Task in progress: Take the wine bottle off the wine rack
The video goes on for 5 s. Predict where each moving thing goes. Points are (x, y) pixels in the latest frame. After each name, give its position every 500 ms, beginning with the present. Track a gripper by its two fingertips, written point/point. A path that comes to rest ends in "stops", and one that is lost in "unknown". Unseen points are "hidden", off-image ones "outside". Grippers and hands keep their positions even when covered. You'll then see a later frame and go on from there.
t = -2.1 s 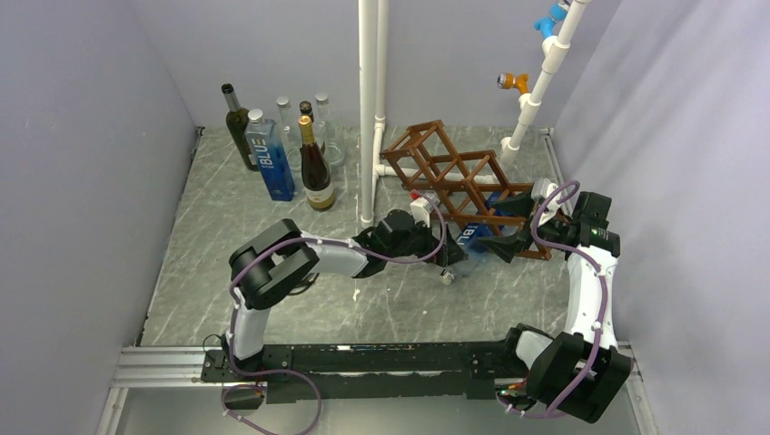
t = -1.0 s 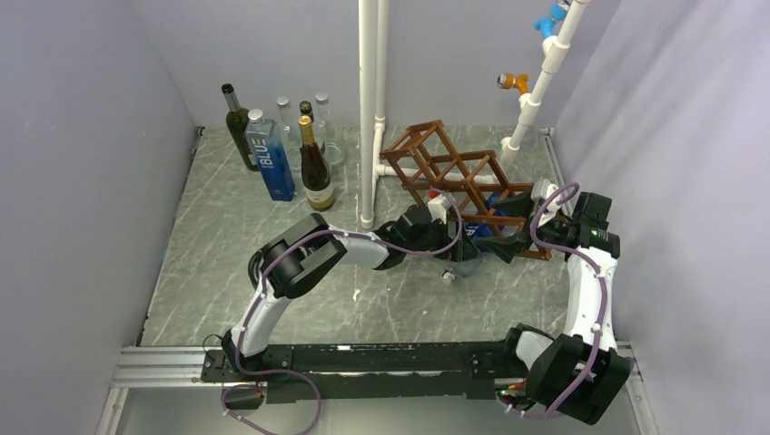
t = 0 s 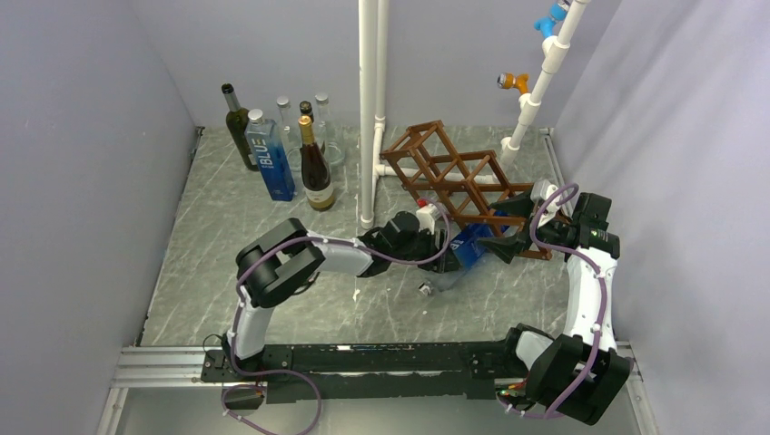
blue square glass bottle: (462, 252) (444, 264) (426, 273) (415, 276) (404, 279) (399, 280) (399, 280) (403, 280) (415, 277) stops
robot's left gripper: (449, 263)/(462, 267) (427, 278)/(441, 284) (407, 291)/(421, 295) (398, 294)/(410, 298) (387, 296)/(399, 299) (379, 301)/(393, 303) (378, 299)/(392, 298) (382, 299)/(395, 298) (395, 293)/(407, 292) (394, 296)/(406, 294) (389, 297)/(402, 296)
robot's right gripper: (478, 238)/(491, 205) (478, 237)/(492, 205) (479, 237)/(492, 204) (478, 238)/(492, 204) (473, 242)/(484, 207) (448, 260)/(446, 221) (428, 270)/(418, 230) (442, 268)/(439, 228) (464, 254)/(474, 217) (474, 238)/(488, 201) (450, 271)/(447, 229)

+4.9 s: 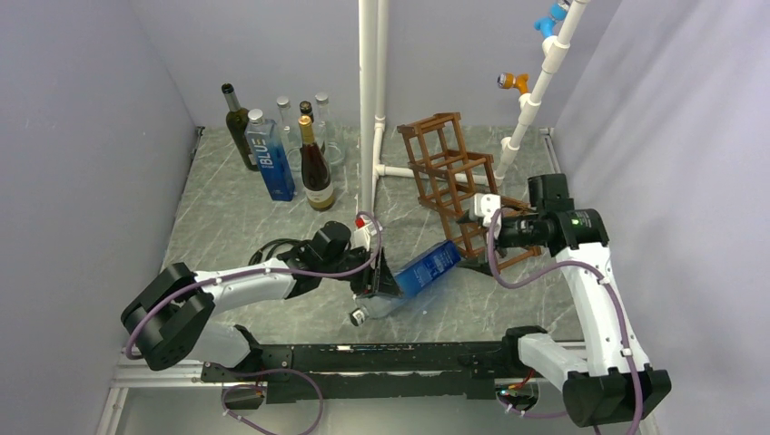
robot's left gripper: (391, 296)/(403, 295) (383, 299)/(396, 295) (385, 298)/(397, 293) (390, 294)/(401, 288) (389, 295)/(400, 288) (383, 286)/(397, 282) (369, 259)/(385, 265) (337, 241)/(356, 259) (343, 243)/(359, 279) (375, 247)/(386, 285) (406, 248)/(411, 287)
robot's right gripper: (455, 264)/(456, 223) (425, 284)/(408, 247) (419, 300)/(401, 265) (410, 297)/(396, 268) (407, 294)/(395, 271) (409, 297)/(397, 274) (414, 303)/(402, 280) (419, 296)/(409, 273) (422, 287)/(415, 263) stops

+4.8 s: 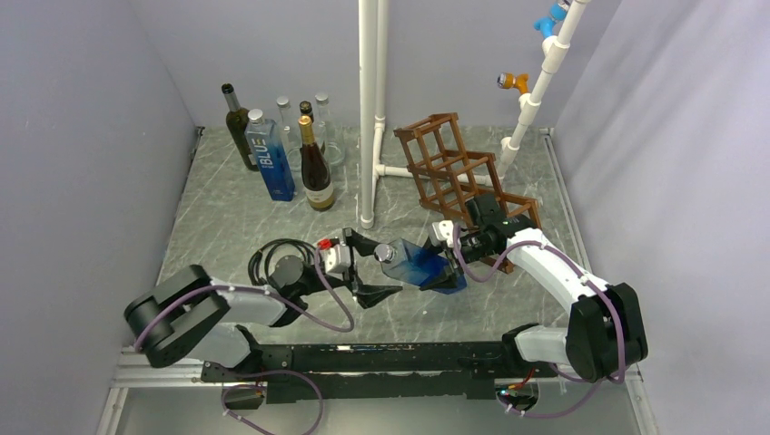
blue square glass bottle: (422, 267) (423, 266) (424, 265) (419, 269) (404, 279) (388, 280) (374, 271) (350, 255) (304, 226) (265, 200) (254, 193)
robot's left gripper: (395, 249)/(402, 287) (417, 249)/(421, 284) (419, 248)/(424, 273) (418, 250)/(422, 275) (404, 257)/(409, 281) (387, 261)/(395, 284) (374, 253)/(384, 275) (349, 232)/(364, 251) (288, 198)/(310, 207) (247, 182)/(271, 184) (223, 170)/(248, 170)
robot's right gripper: (420, 287)/(412, 263) (420, 287)/(412, 263) (420, 285)/(413, 261) (421, 289)/(411, 257) (426, 288)/(415, 251) (429, 285)/(420, 247) stops

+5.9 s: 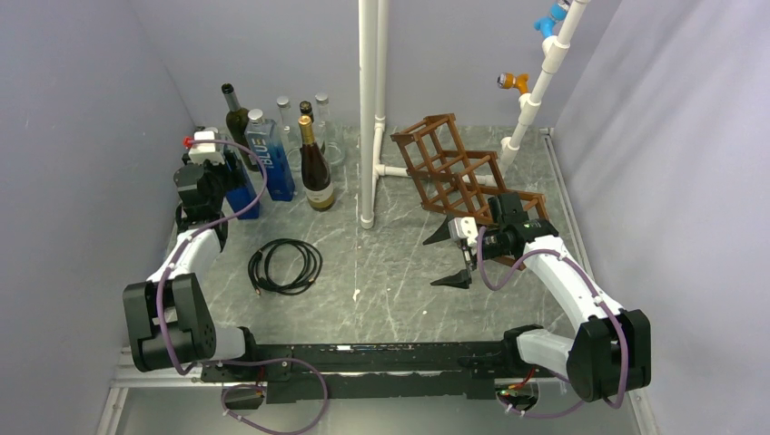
robot's left gripper: (215, 161)/(239, 160) (215, 161)/(240, 159) (195, 137)/(230, 134) (185, 139)/(225, 133) (182, 144)/(223, 137) (204, 155)/(243, 151) (243, 172)/(277, 174) (263, 187)/(294, 192) (258, 191)/(292, 199) stops
robot's right gripper: (431, 283)/(424, 244) (431, 283)/(424, 244) (431, 283)/(424, 244) (431, 283)/(424, 244) (432, 284)/(424, 245) (434, 283)/(427, 244) (439, 282)/(434, 242) (452, 272)/(449, 228) (479, 217)/(505, 184) (499, 196)/(538, 175) (508, 185)/(549, 173)

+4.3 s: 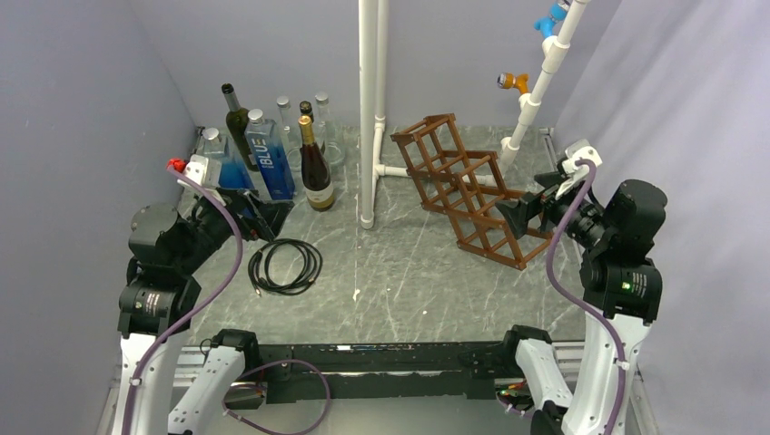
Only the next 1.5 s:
robot's right gripper: (497, 199)/(535, 175) (504, 189)/(544, 173) (511, 185)/(552, 176) (515, 184)/(556, 177)

